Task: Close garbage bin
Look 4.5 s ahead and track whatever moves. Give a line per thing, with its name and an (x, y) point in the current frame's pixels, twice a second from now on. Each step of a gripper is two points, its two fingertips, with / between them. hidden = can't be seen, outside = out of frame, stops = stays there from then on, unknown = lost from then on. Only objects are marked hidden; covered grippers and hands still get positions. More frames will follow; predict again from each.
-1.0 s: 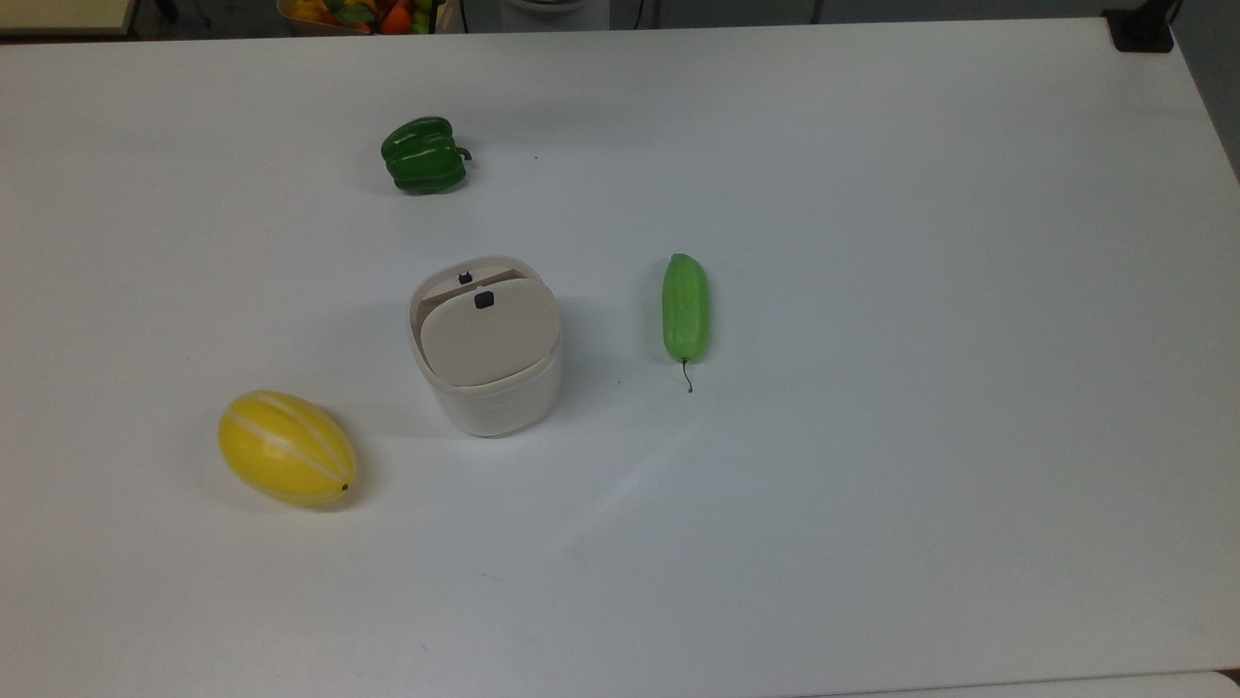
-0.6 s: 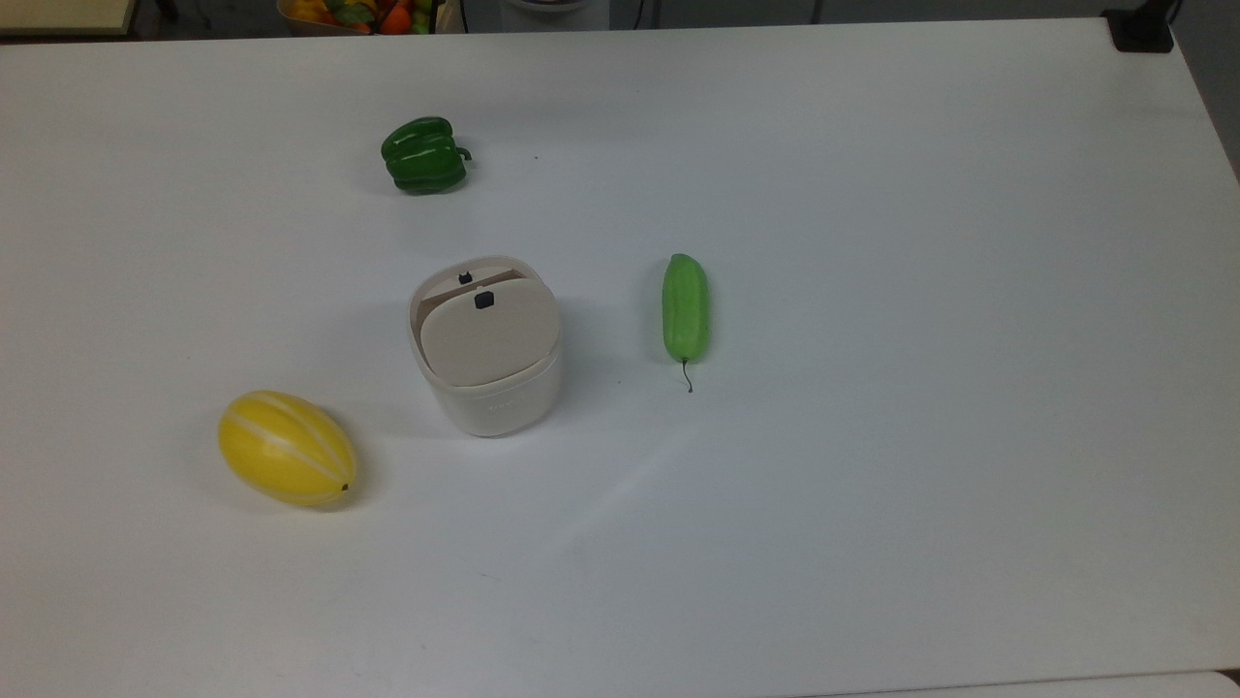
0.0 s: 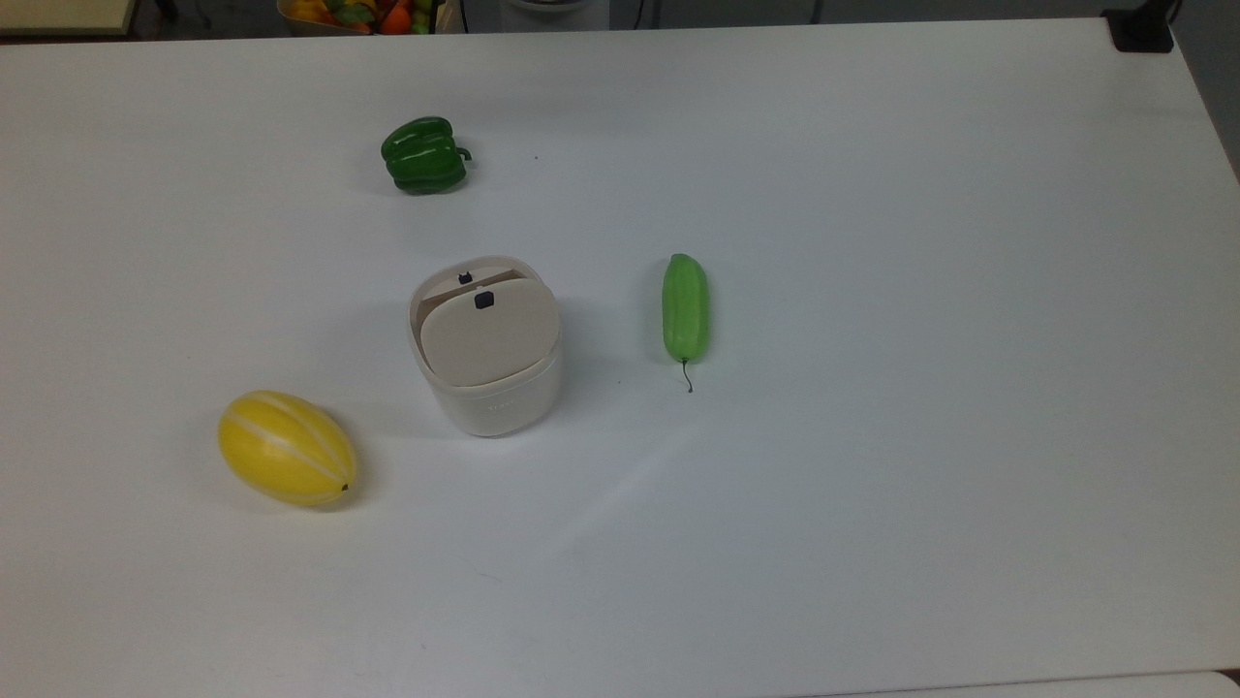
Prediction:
gripper: outside outside (335, 20)/(417, 23) (404, 89)/(406, 89) (444, 207)/(445, 207) (477, 306)/(478, 306) (497, 301)/(497, 300) (466, 275)/(467, 275) (476, 301)/(477, 301) (475, 300)/(476, 300)

